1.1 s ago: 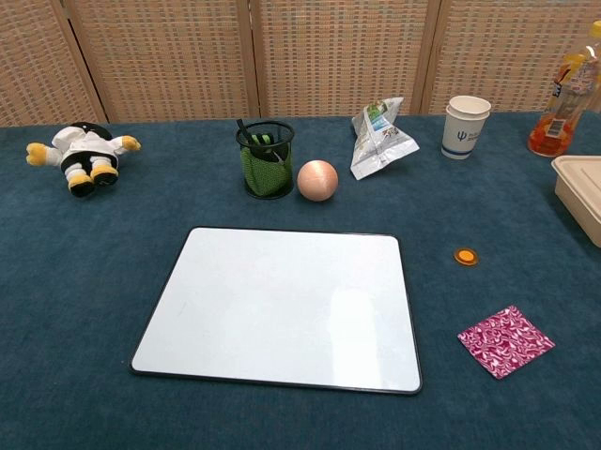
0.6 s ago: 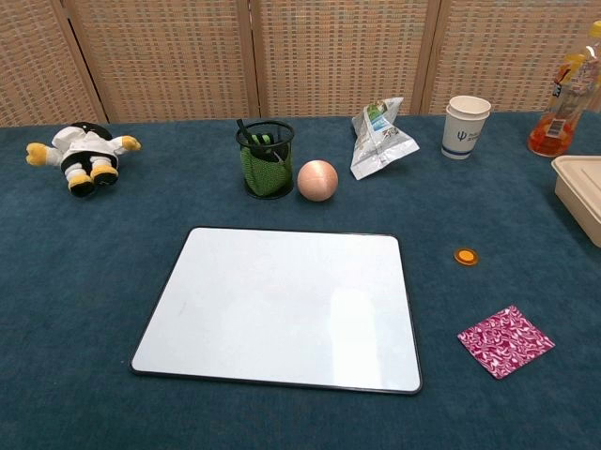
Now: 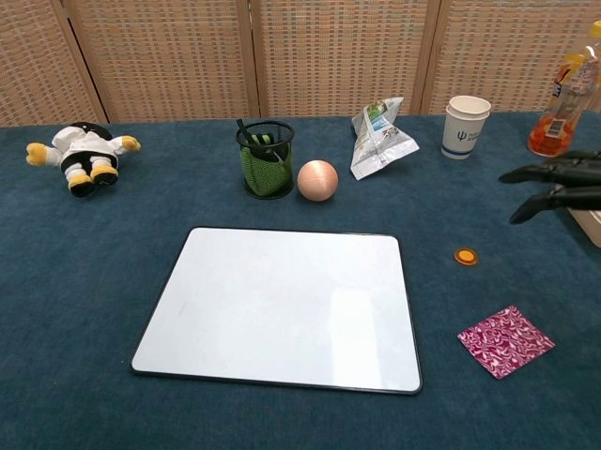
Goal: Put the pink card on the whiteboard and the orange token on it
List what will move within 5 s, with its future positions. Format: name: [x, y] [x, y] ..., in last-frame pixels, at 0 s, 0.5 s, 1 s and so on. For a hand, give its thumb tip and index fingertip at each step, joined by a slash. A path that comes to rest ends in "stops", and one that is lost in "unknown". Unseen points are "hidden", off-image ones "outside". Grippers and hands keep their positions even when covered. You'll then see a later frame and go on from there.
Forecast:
pink patterned card: [506, 341] [506, 341] [506, 341] [506, 341] [506, 341] [517, 352] [484, 292] [398, 279] [350, 285] [331, 287] [331, 287]
silver and black robot hand: [599, 289]/[512, 221] [579, 350]/[487, 279] [569, 365]/[482, 299] [556, 368]/[477, 308] [548, 373]/[474, 317] [543, 371]/[492, 328] [507, 307]/[462, 266] [421, 293]/[382, 258] [381, 286]/[336, 228] [377, 263]/[315, 171] [449, 247]/[421, 215]

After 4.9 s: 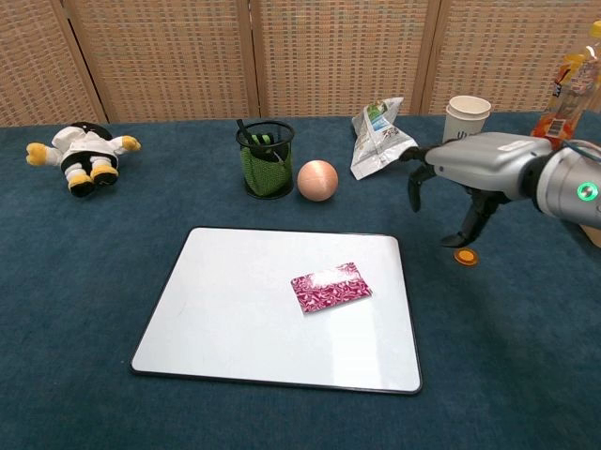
round orange token: [466, 256] [466, 256] [466, 256] [466, 256] [466, 256] [462, 255] [425, 238] [364, 239] [334, 266] [324, 278] [320, 280]
silver and black robot hand: [443, 243]/[415, 209] [471, 265]/[447, 239] [475, 268]/[454, 242] [478, 269]/[458, 246] [477, 268]/[460, 247] [473, 265]/[459, 246] [436, 248]/[423, 229] [376, 249]/[363, 230] [345, 277]/[335, 257] [338, 288]/[322, 262] [359, 273]/[322, 218]

